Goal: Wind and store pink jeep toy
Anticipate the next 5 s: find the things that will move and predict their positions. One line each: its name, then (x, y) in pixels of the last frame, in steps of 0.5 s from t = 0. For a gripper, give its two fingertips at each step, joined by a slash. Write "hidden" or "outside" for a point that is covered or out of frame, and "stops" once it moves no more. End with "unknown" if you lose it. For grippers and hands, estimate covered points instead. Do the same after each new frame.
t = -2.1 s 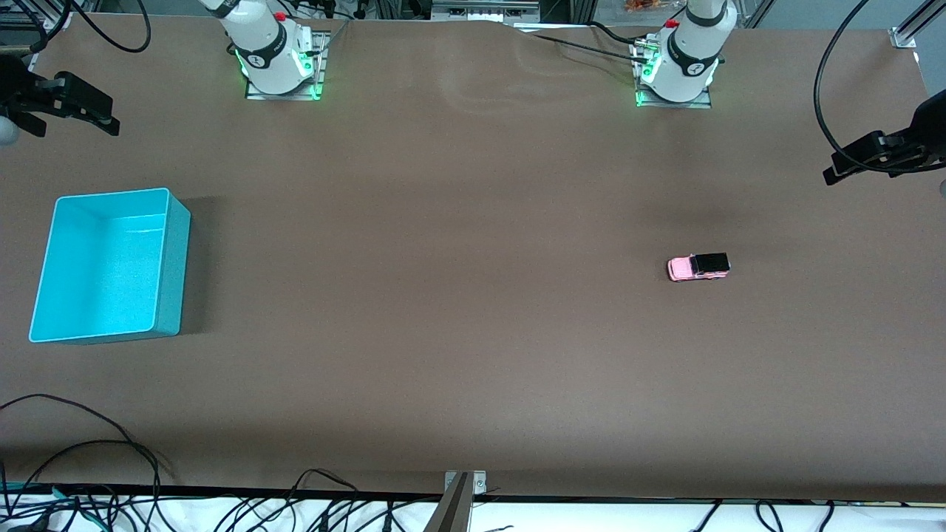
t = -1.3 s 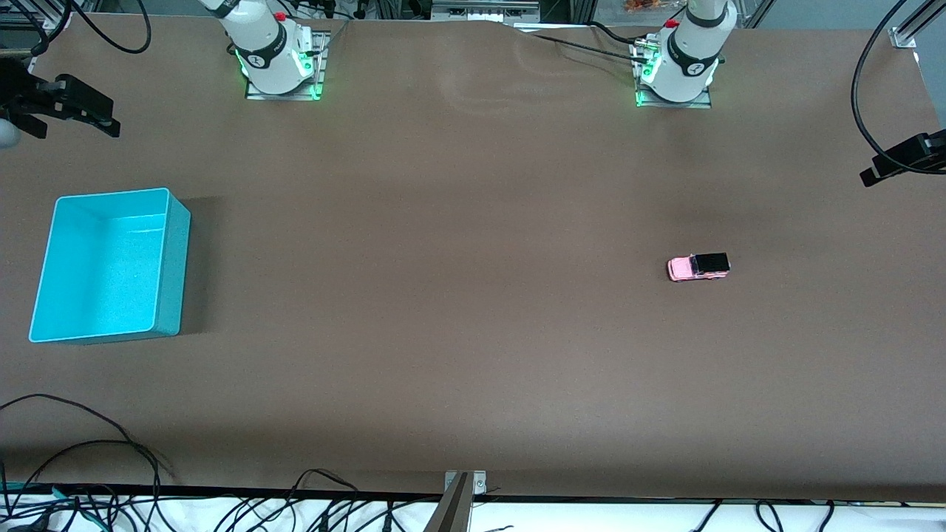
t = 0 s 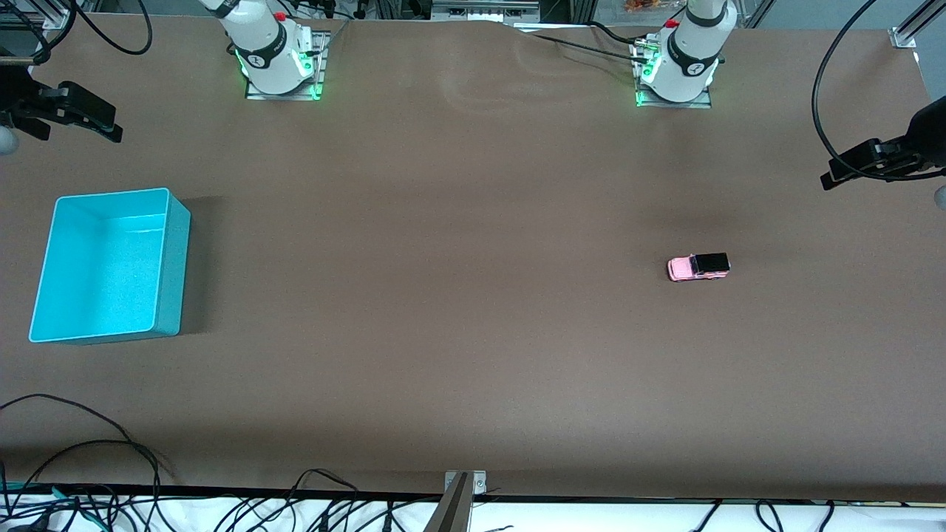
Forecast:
robot's left gripper: (826, 182)/(883, 175) (818, 180)/(876, 175) (812, 182)/(868, 176) (774, 212)/(825, 207) (738, 238)/(782, 232) (711, 249)/(751, 244) (698, 249)/(738, 248) (700, 238)/(733, 263) (702, 244)/(719, 278) (700, 253)/(710, 284) (706, 265)/(709, 285)
robot's right gripper: (50, 134)/(117, 136) (52, 136)/(117, 139) (55, 143)/(120, 146) (60, 147)/(124, 149) (72, 151)/(134, 153) (88, 167)/(148, 169) (89, 165)/(149, 167) (75, 160)/(137, 162) stops

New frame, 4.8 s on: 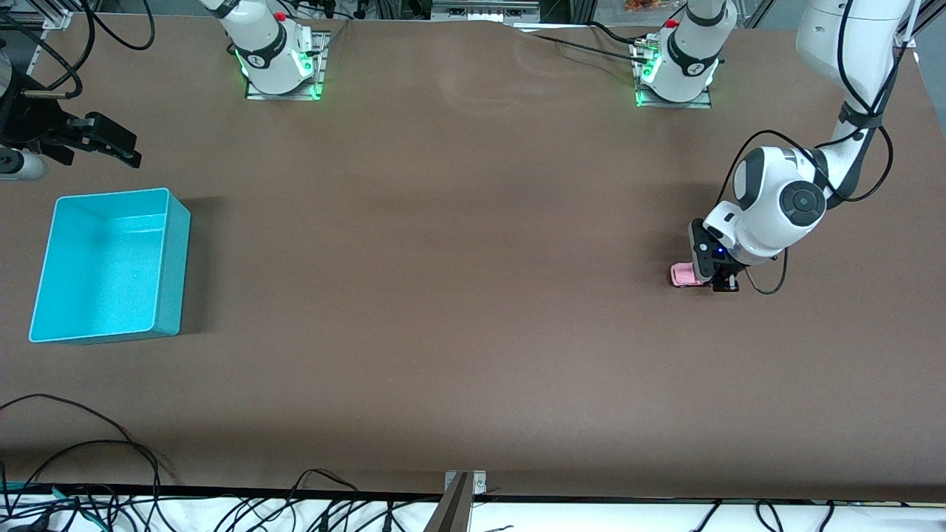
pink toy jeep with black roof: (702, 273) (701, 272) (708, 272) (725, 271) (758, 270) (765, 269) (740, 269) (682, 268) (603, 265) (513, 262) (424, 256)
robot's left gripper: (705, 264)/(708, 284) (703, 263)/(706, 282) (706, 262)/(709, 281) (726, 261)/(729, 281) (769, 260)/(772, 280) (769, 258)/(774, 281) (796, 250)/(799, 292) (845, 243)/(857, 291) (846, 257)/(867, 305) (847, 254)/(878, 302) (814, 212)/(866, 248)

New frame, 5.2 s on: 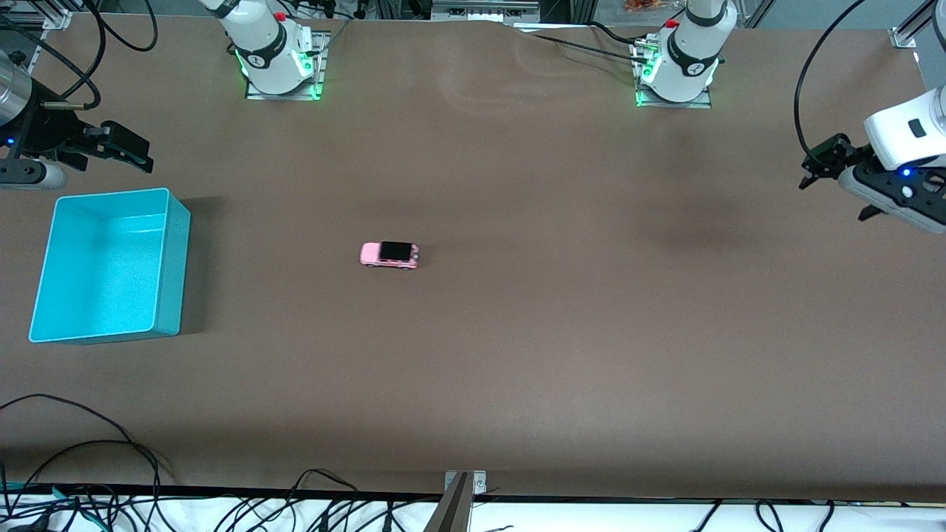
pink toy jeep with black roof: (389, 254) (327, 251) (308, 250) (307, 250) (307, 250) (307, 250) (307, 250) (307, 250) (305, 252) (264, 245) (198, 233)
robot's left gripper: (806, 185)/(860, 213) (794, 122)/(854, 139) (805, 120)/(868, 134) (804, 142)/(865, 155) (805, 145)/(866, 158) (809, 148)/(871, 160) (817, 149)/(880, 161) (826, 149)/(890, 160) (836, 149)/(900, 159) stops
robot's right gripper: (87, 165)/(147, 167) (89, 173)/(149, 173) (107, 184)/(163, 181) (169, 214)/(221, 203) (216, 246)/(256, 219) (265, 261)/(292, 227) (285, 257)/(307, 224) (305, 260)/(321, 229) (312, 256)/(321, 237) (273, 256)/(281, 236) (201, 244)/(208, 223)

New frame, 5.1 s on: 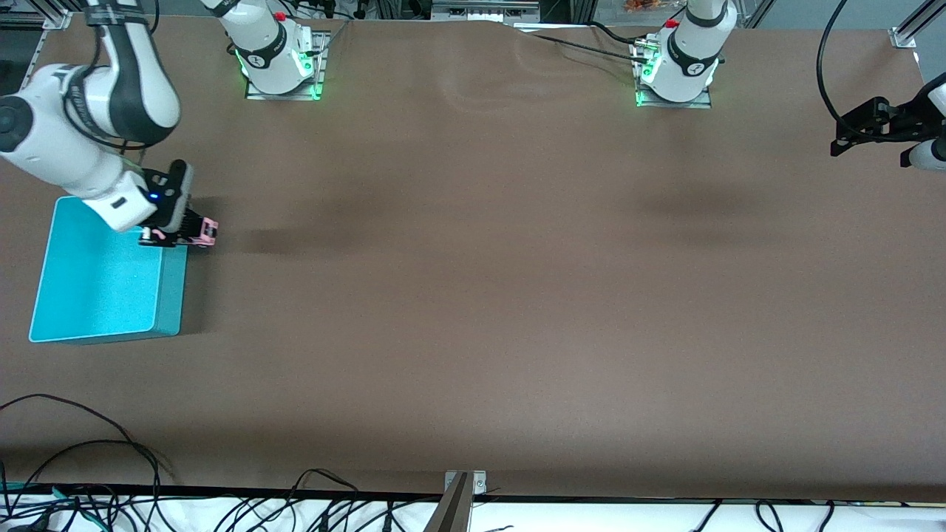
pink toy jeep with black roof: (185, 231) (126, 219) (123, 217) (128, 230) (133, 240) stops
robot's right gripper: (187, 241)/(193, 220) (132, 228)/(137, 207) (131, 228)/(134, 208) (137, 242)/(139, 223) (138, 249)/(140, 228) (115, 261)/(122, 234) (107, 253)/(126, 225) (103, 246)/(134, 220) (93, 222)/(135, 202) (61, 212)/(121, 194) (63, 197)/(125, 189)

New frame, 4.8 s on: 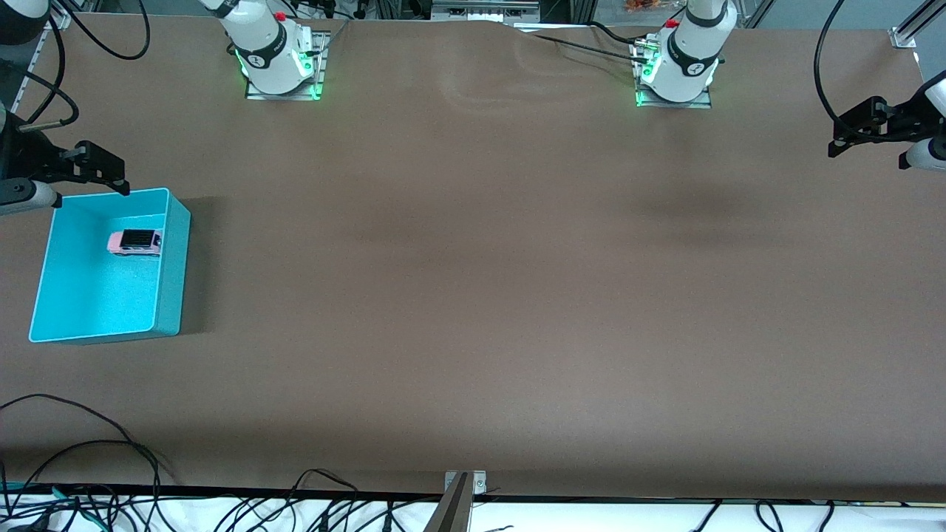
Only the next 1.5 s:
robot's right gripper: (63, 201)/(125, 190) (46, 196)/(110, 192) (36, 194)/(101, 197) (56, 197)/(117, 196)

